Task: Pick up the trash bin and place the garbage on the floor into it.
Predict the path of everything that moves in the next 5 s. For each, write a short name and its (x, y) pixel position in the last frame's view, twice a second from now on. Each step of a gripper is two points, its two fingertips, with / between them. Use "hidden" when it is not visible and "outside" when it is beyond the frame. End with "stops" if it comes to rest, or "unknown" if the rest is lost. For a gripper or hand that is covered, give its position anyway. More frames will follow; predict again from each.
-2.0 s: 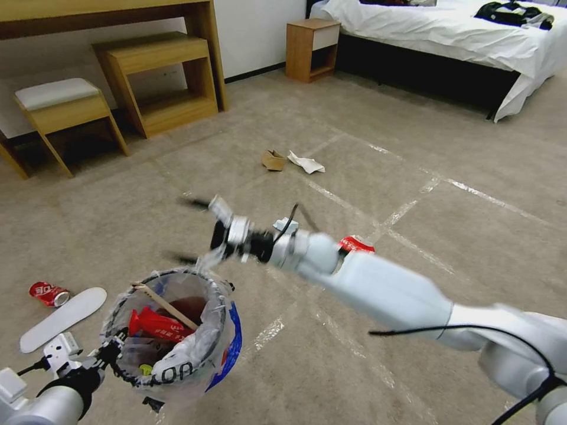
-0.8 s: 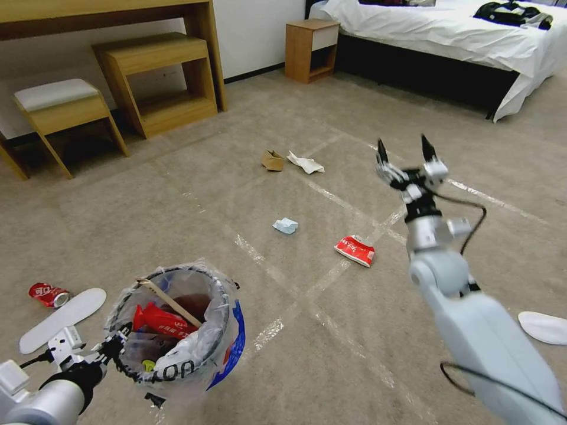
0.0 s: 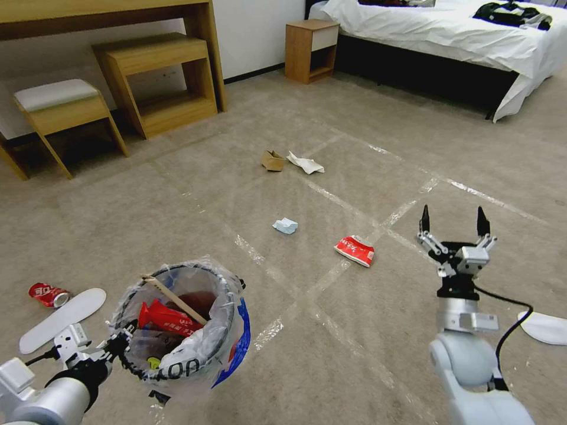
plastic-lined trash bin: (181, 329) (175, 328) (169, 322) (166, 322) (165, 321) (164, 321) (163, 320) (162, 321) (162, 323) (167, 325) (175, 326)
crushed red paper cup: (355, 251) (355, 251) (357, 259) (360, 274) (365, 294) (372, 322) (380, 350) (383, 361) stops
light blue face mask: (285, 226) (285, 226) (284, 233) (284, 246) (285, 262) (285, 284) (286, 306) (286, 315) stops
robot's left gripper: (134, 324)/(135, 324) (128, 323)/(128, 323) (121, 321)/(121, 320) (118, 320)/(118, 320) (118, 320)/(118, 320) (118, 320)/(118, 320) (116, 318)/(117, 318) (116, 319)/(116, 319) (115, 321)/(116, 321) (117, 323)/(117, 322) (131, 318)/(131, 318)
robot's right gripper: (481, 212)/(427, 209) (465, 221)/(413, 218) (456, 220)/(405, 218) (451, 216)/(401, 216) (443, 214)/(395, 214) (441, 213)/(392, 213) (436, 214)/(388, 215) (449, 205)/(399, 206) (456, 209)/(418, 229) (422, 266)/(410, 299) (422, 310)/(426, 347)

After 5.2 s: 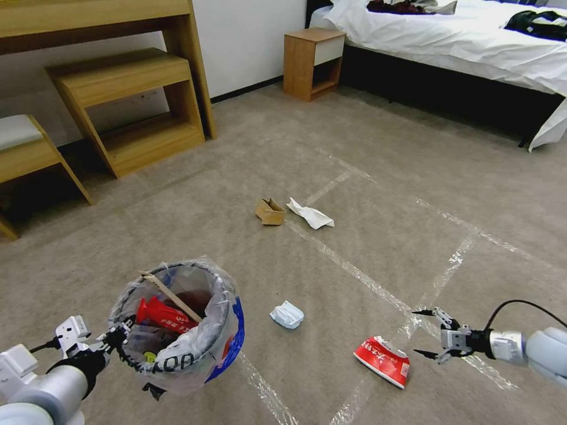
plastic-lined trash bin: (176, 326) (179, 330) (175, 336) (176, 333) (176, 333) (175, 334) (174, 334) (174, 334) (177, 332) (181, 331) (186, 332)
crushed red paper cup: (383, 361) (383, 361) (383, 361) (382, 361) (381, 361) (382, 361) (382, 356) (372, 330) (360, 237) (333, 172) (287, 149)
robot's left gripper: (133, 319)/(133, 319) (135, 324)/(135, 324) (132, 329)/(132, 329) (130, 329)/(130, 329) (132, 327)/(132, 327) (130, 328)/(130, 328) (129, 328)/(129, 328) (129, 329)/(129, 328) (127, 327)/(127, 327) (136, 326)/(136, 326) (142, 327)/(142, 326)
robot's right gripper: (414, 313)/(415, 350) (409, 329)/(400, 362) (392, 328)/(379, 357) (387, 327)/(372, 353) (392, 331)/(377, 357) (392, 344)/(383, 359) (386, 349)/(386, 350) (375, 329)/(375, 329) (365, 232)/(365, 232) (348, 162)/(348, 162) (299, 143)/(299, 143)

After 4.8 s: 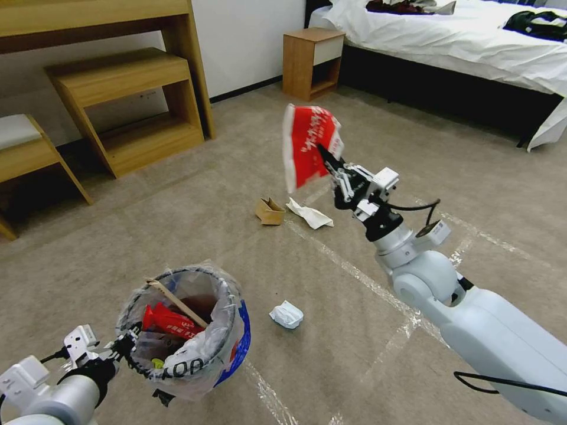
plastic-lined trash bin: (183, 331) (188, 333) (190, 335) (190, 335) (190, 336) (191, 336) (192, 338) (194, 339) (196, 339) (189, 339) (178, 338)
crushed red paper cup: (311, 145) (255, 173) (203, 229) (193, 263) (189, 288) (193, 302) (191, 310) (199, 316) (207, 323) (200, 326) (191, 324)
robot's left gripper: (139, 326)/(139, 326) (146, 327)/(146, 327) (146, 327)/(146, 327) (146, 327)/(146, 327) (145, 328)/(145, 328) (147, 329)/(147, 329) (149, 329)/(149, 329) (151, 330)/(151, 329) (153, 331)/(153, 331) (146, 332)/(146, 332) (129, 334)/(129, 333)
robot's right gripper: (319, 145)/(319, 145) (269, 169)/(269, 169) (219, 224)/(219, 224) (200, 258)/(200, 259) (204, 279)/(204, 279) (209, 294)/(209, 294) (208, 302)/(208, 302) (201, 284)/(195, 308) (205, 272)/(193, 322) (251, 162)/(221, 199) (350, 134)/(314, 151)

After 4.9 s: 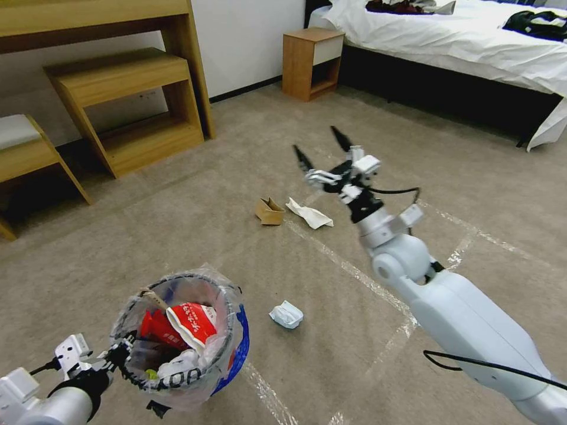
light blue face mask: (286, 315) (286, 315) (286, 315) (286, 315) (286, 315) (286, 315) (286, 315) (286, 315) (286, 315) (283, 316) (281, 285)
robot's right gripper: (338, 129)/(301, 147) (339, 185)/(312, 207) (301, 228)/(285, 259) (298, 263)/(294, 296) (298, 284)/(295, 315) (288, 299)/(283, 329) (286, 302)/(276, 330) (291, 302)/(278, 327) (295, 303)/(283, 324) (294, 314)/(288, 323) (290, 298)/(290, 298)

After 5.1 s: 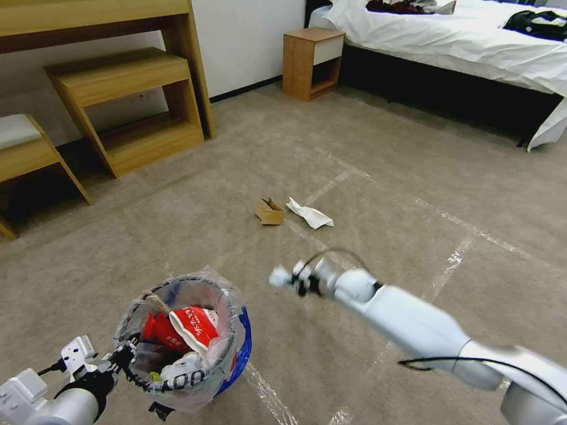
plastic-lined trash bin: (183, 341) (186, 337) (189, 333) (191, 332) (192, 333) (193, 333) (195, 334) (192, 332) (189, 330) stops
crushed red paper cup: (194, 328) (197, 324) (199, 318) (201, 318) (202, 319) (202, 319) (203, 318) (200, 317) (197, 315) stops
light blue face mask: (281, 277) (250, 226) (216, 216) (207, 268) (205, 287) (209, 303) (214, 319) (209, 318) (205, 318) stops
robot's left gripper: (137, 337)/(137, 336) (140, 333)/(140, 333) (143, 328)/(144, 328) (146, 326)/(146, 325) (146, 329)/(146, 329) (145, 328)/(145, 328) (149, 327)/(150, 327) (147, 326)/(147, 326) (143, 325)/(143, 325) (142, 328)/(142, 328) (137, 329)/(137, 329)
robot's right gripper: (288, 285)/(288, 285) (271, 169)/(271, 169) (216, 238)/(216, 238) (214, 272)/(214, 272) (210, 289)/(210, 289) (209, 280)/(208, 296) (211, 265)/(209, 311) (208, 261)/(206, 314) (221, 164)/(202, 206) (269, 160)/(241, 184) (373, 154)/(333, 156)

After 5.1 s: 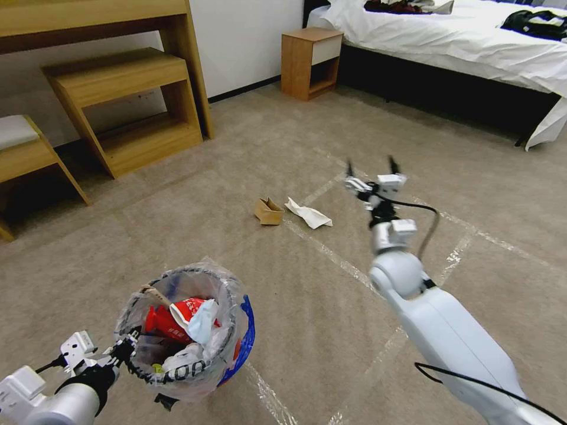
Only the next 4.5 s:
plastic-lined trash bin: (185, 330) (185, 329) (183, 333) (180, 335) (180, 336) (181, 336) (180, 336) (177, 336) stops
robot's left gripper: (138, 330)/(138, 329) (139, 328)/(139, 328) (136, 329)/(136, 328) (133, 334)/(133, 334) (133, 335)/(133, 335) (133, 335)/(133, 334) (133, 334)/(133, 334) (129, 334)/(130, 334) stops
robot's right gripper: (393, 157)/(351, 159) (436, 181)/(390, 177) (446, 194)/(398, 190) (436, 196)/(388, 193) (428, 196)/(381, 194) (420, 197)/(374, 196) (405, 196)/(359, 199) (389, 196)/(346, 200) (403, 199)/(362, 197) (379, 202)/(337, 208)

